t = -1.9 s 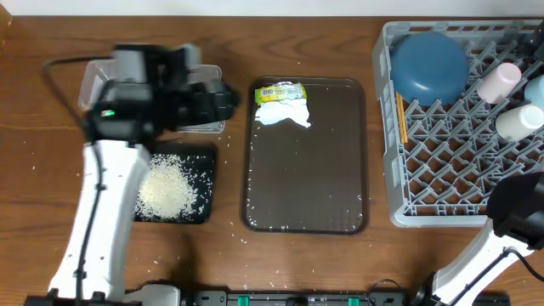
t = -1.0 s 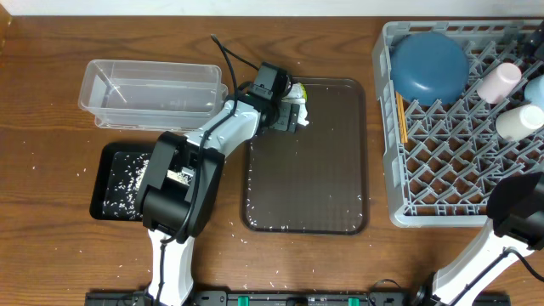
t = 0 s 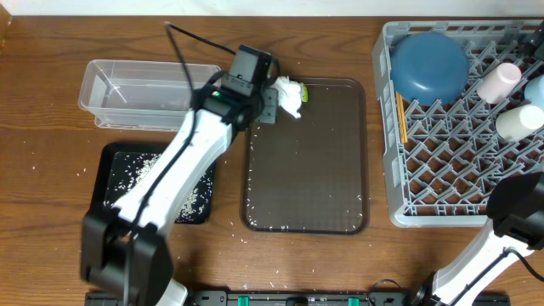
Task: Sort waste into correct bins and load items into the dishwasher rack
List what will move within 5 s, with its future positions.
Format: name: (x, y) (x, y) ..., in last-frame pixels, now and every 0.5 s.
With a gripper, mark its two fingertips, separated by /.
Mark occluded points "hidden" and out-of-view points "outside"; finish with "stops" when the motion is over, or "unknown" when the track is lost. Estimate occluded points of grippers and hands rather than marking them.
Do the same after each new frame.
crumpled white napkin: (285, 96) (208, 62) (173, 105) stops
yellow snack wrapper: (281, 92) (281, 92) (281, 92) (281, 92) (282, 94) (285, 108) (291, 125) stops
robot's left gripper: (259, 99)/(260, 99) (182, 73)/(184, 72) (152, 85)/(177, 78) (253, 68)/(276, 71) (279, 75)/(300, 80) (279, 96)/(292, 99) (287, 100)/(299, 103) (277, 110)/(306, 107) (282, 125)/(301, 98) (283, 132)/(292, 104) (282, 128)/(287, 108)

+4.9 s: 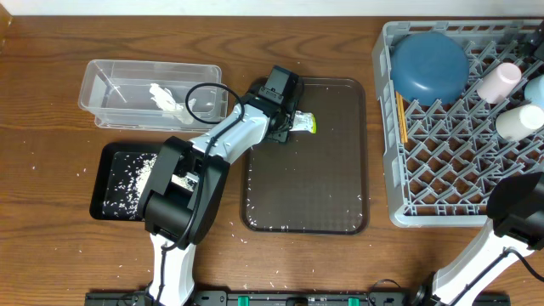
yellow snack wrapper: (290, 124) (291, 119) (291, 116) (288, 107) (264, 96) (261, 94) (261, 94) (261, 94) (261, 94) hidden hidden
robot's left gripper: (282, 130)/(288, 106) (279, 124)/(282, 112) (278, 119)/(279, 116) (279, 112)/(279, 111) (246, 81)/(247, 80) (171, 70)/(173, 65) (250, 70)/(278, 67) (254, 79)/(283, 83) (250, 88)/(277, 91) (249, 95)/(271, 97) (263, 100)/(269, 101)

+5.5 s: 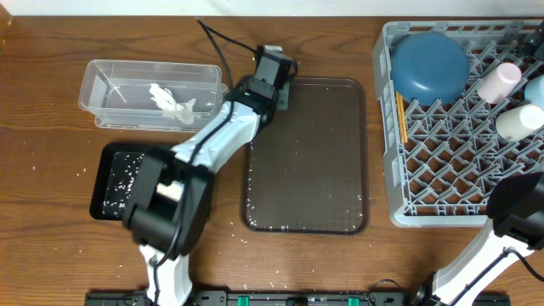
robot's left gripper: (267, 81)/(268, 81) (191, 72)/(191, 71) (152, 96)/(164, 68) (118, 112)/(128, 79) (80, 187)/(90, 144) (80, 189)/(90, 142) (80, 189)/(90, 142) (70, 195)/(77, 144) (68, 199)/(74, 146) (79, 207)/(88, 155) (103, 210)/(115, 165)

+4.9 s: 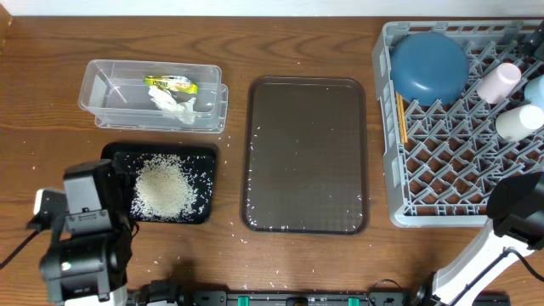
robot's left gripper: (101, 222)/(111, 175) (122, 180)/(150, 152) (137, 177)/(173, 162) (137, 180)/(173, 167) (140, 179)/(179, 169) stops
robot's right gripper: (540, 48)/outside (540, 48)/outside (540, 48)/outside (540, 48)/outside (540, 48)/outside (540, 48)/outside (540, 48)/outside (540, 48)/outside (540, 48)/outside (540, 48)/outside outside

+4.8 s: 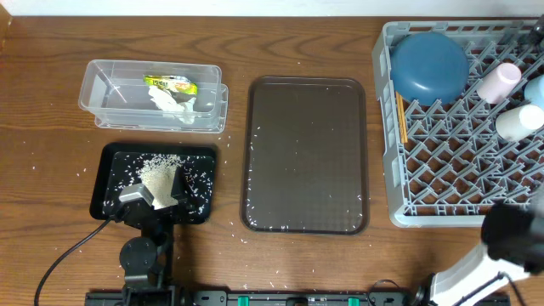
robot's right gripper: outside outside outside (525, 78)/outside (436, 100)/(489, 109) (402, 146)/(450, 144) (397, 164)/(443, 161) (406, 165)/(452, 165) (401, 172)/(446, 174) stops

